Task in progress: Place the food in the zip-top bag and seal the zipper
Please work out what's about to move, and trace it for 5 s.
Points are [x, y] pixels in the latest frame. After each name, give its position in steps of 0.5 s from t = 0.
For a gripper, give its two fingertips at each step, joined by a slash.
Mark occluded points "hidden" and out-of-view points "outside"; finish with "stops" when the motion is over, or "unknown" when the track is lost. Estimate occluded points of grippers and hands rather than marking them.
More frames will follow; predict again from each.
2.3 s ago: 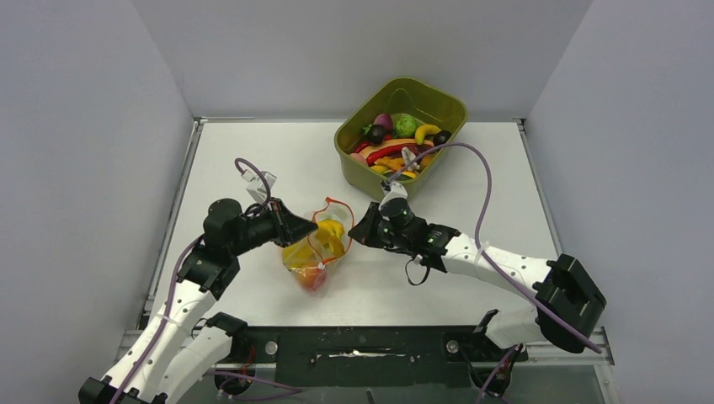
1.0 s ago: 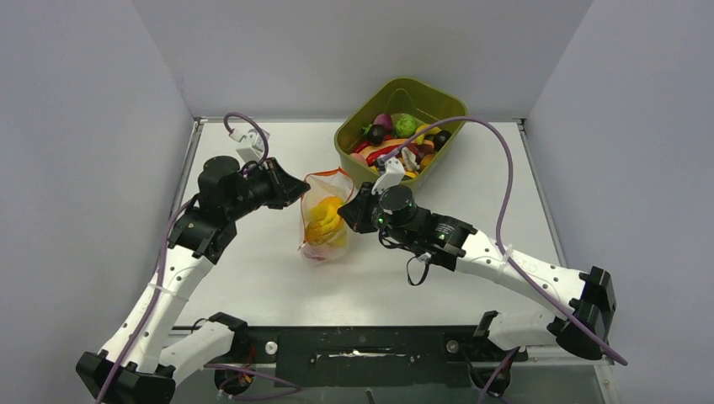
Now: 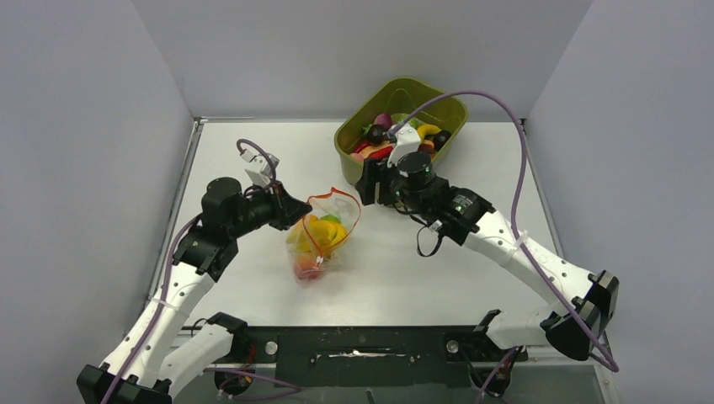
clear zip-top bag with orange zipper: [322, 234] [325, 241] [325, 245] [325, 249] [325, 249] [324, 248] stops
yellow banana bunch: [318, 235] [323, 247] [323, 250] [322, 254] [322, 254] [322, 254] [320, 251] stops
small orange fruit: [311, 221] [318, 224] [320, 228] [322, 231] [322, 231] [322, 231] [319, 229] stops
bright green toy fruit: [330, 222] [337, 232] [340, 239] [342, 245] [343, 246] [342, 245] [338, 242] [337, 241] [337, 241] hidden hidden
dark purple mangosteen with green top: [375, 134] [375, 134] [375, 134] [375, 134] [375, 134] [376, 133] [378, 132] [382, 124] [358, 170] [337, 215] [331, 235]
robot's right gripper: [359, 183]/[381, 178] [384, 149]/[406, 143] [373, 138]/[398, 134] [368, 135]/[393, 132] [366, 136]/[387, 133] [368, 134]/[383, 130] [371, 136]/[386, 132] [379, 125]/[396, 120] [357, 175]/[370, 162] [333, 233]/[339, 213] [328, 246]/[335, 227]

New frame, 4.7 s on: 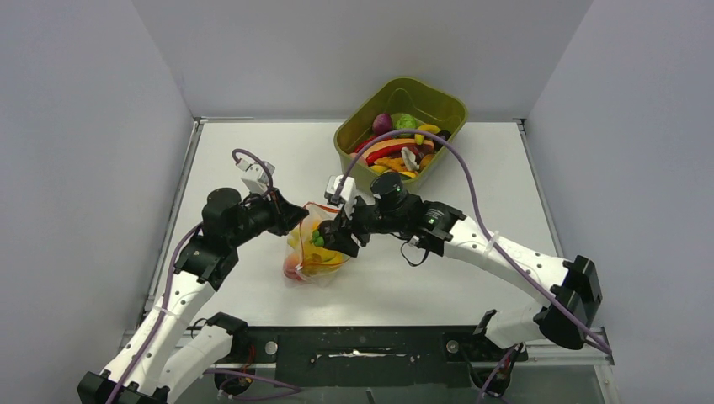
dark purple mangosteen with green top: [327, 233] [334, 236] [341, 239] stops
robot's right gripper: [327, 243]/[333, 224] [328, 246]/[337, 221] [322, 238]/[335, 209] [357, 178]/[379, 157] [390, 150]/[404, 140] [389, 154]/[405, 145] [389, 154]/[410, 144] [394, 154]/[402, 151] [393, 141]/[404, 136] [389, 129]/[408, 118] [398, 133]/[419, 121]

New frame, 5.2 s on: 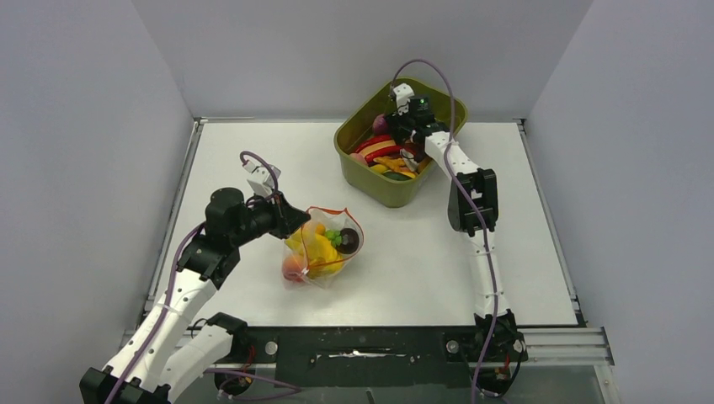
bumpy green custard apple: hidden hidden hidden [404, 124] [401, 139] [367, 180] [339, 216] [331, 226] [330, 239] [332, 241] [335, 244]
robot's right gripper: [396, 132]/[417, 121] [399, 129]/[412, 122] [400, 124]/[413, 118] [406, 130]/[420, 125] [404, 145]/[417, 139] [366, 199]/[372, 187] [345, 231]/[348, 218] [337, 236]/[343, 224] [332, 233]/[345, 213] [346, 224]/[356, 211] [347, 225]/[358, 215]

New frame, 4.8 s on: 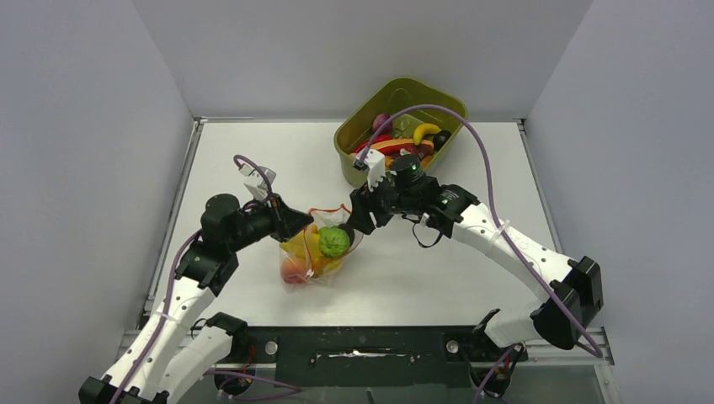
clear zip-top bag with orange zipper: [319, 246] [322, 247] [322, 248] [334, 245] [341, 244] [343, 244] [345, 244] [345, 251] [345, 257] [344, 262] [345, 264]
yellow banana bunch: [311, 251] [315, 252] [315, 252] [326, 246] [331, 244] [334, 245] [336, 247] [334, 252] [333, 258] [332, 261] [332, 264]
red-pink peach: [293, 270] [293, 269] [293, 267] [303, 264] [312, 260] [314, 261] [316, 262] hidden hidden hidden hidden
small orange fruit: [310, 232] [313, 232] [316, 232] [322, 228] [330, 227] [331, 228] [331, 229] [329, 236] [327, 243] stops
dark purple mangosteen with green top: [343, 235] [343, 237] [346, 238] [355, 237] [361, 233] [363, 233] [364, 232] hidden hidden hidden hidden
bumpy green custard apple: [334, 241] [339, 249] [340, 252] [354, 250] [360, 248] [363, 246] [365, 244] [365, 252] [366, 261] [367, 264] hidden
robot's left gripper: [313, 216]/[313, 216] [317, 216]/[317, 216] [319, 219]/[319, 219] [309, 234]/[314, 244] [310, 257]/[313, 269] [325, 270]/[327, 282] [333, 272]/[336, 283] [330, 273]/[331, 273] stops
robot's right gripper: [348, 223]/[359, 211] [349, 230]/[358, 223] [356, 230]/[357, 229] [374, 230]/[374, 230] [378, 224]/[378, 224] [378, 224]/[378, 224] [380, 224]/[380, 224] [380, 224]/[384, 224] [376, 225]/[386, 207] [347, 275]/[345, 239] [332, 279]/[330, 260]

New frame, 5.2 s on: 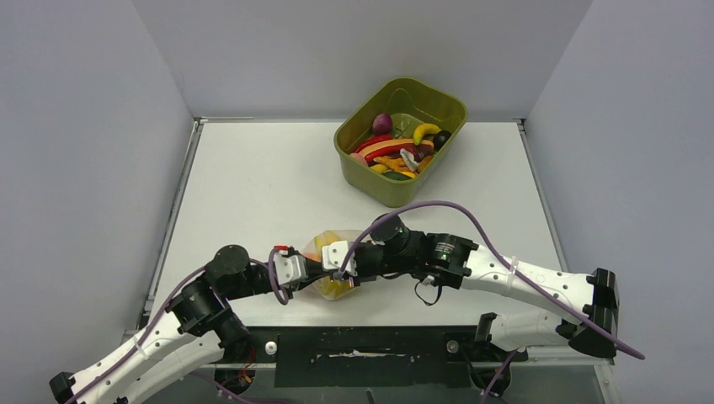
clear zip-top bag with orange zipper: [346, 264] [349, 266] [351, 267] [351, 268] [349, 267] [344, 268] [347, 268] [347, 269] [336, 280] [342, 279] [353, 276]
yellow banana bunch: [332, 266] [337, 268] [340, 270] [339, 271] [337, 271] [339, 271] [342, 272] [340, 274] [330, 286] [334, 283] [343, 280]
red-pink peach: hidden hidden [319, 263] [315, 263] [311, 261] [306, 273] [314, 270] [312, 271] [294, 287] [301, 283] [315, 280]
small orange fruit: [327, 241] [332, 244] [336, 246] [336, 245] [335, 245] [330, 248] [329, 247] [331, 249] [337, 267] [339, 264] [342, 261]
bright green toy fruit: hidden hidden hidden hidden hidden hidden hidden hidden [338, 304] [346, 302] [365, 298]
robot's left gripper: [331, 270]/[331, 270] [327, 262]/[329, 270] [330, 265]/[330, 265] [331, 266]/[331, 266] [326, 262]/[326, 262] [314, 247]/[316, 253] [334, 260]/[336, 273] [337, 264]/[337, 264] [327, 259]/[327, 259] [321, 257]/[321, 257] [317, 258]/[317, 258]
robot's right gripper: [332, 268]/[332, 268] [335, 260]/[335, 260] [335, 263]/[335, 263] [333, 265]/[332, 259] [331, 264]/[331, 262] [341, 263]/[341, 261] [338, 264]/[338, 262] [337, 264]/[337, 262] [341, 258]/[341, 256] [348, 257]/[348, 254] [358, 258]/[358, 256]

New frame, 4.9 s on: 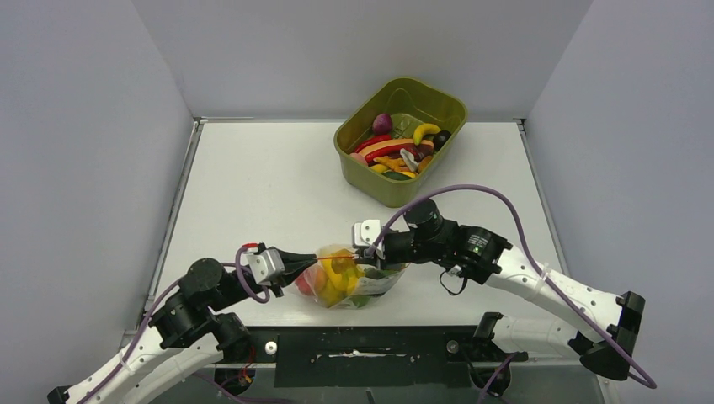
clear zip-top bag with orange zipper: [348, 276] [367, 277] [361, 278] [356, 278] [355, 272] [363, 272] [376, 269] [371, 273] [370, 272] stops
yellow banana bunch: [339, 280] [354, 280] [347, 283] [343, 283] [344, 278] [352, 276] [365, 272] [361, 275] [360, 274] [356, 271] [354, 270]
red-pink peach: [309, 279] [330, 281] [321, 281] [316, 280] [321, 278] [331, 280] [346, 277] [341, 277] stops
bright green toy fruit: [359, 299] [379, 297] [370, 299] [364, 299] [366, 292] [375, 293] [386, 288] [381, 292] stops
robot's left gripper: [317, 257]/[317, 257] [321, 244]/[329, 263] [336, 253]/[339, 266] [333, 258]/[333, 258] [317, 252]/[317, 252] [320, 256]/[320, 256] [329, 247]/[336, 263] [342, 257]/[342, 259] stops
robot's right gripper: [356, 258]/[356, 256] [359, 259]/[359, 257] [354, 262]/[354, 260] [352, 261]/[352, 259] [366, 252]/[365, 250] [375, 252]/[375, 250] [377, 256]/[377, 254] [367, 261]/[367, 259] [378, 248]/[383, 230] [393, 271]/[401, 253] [394, 280]/[396, 269]

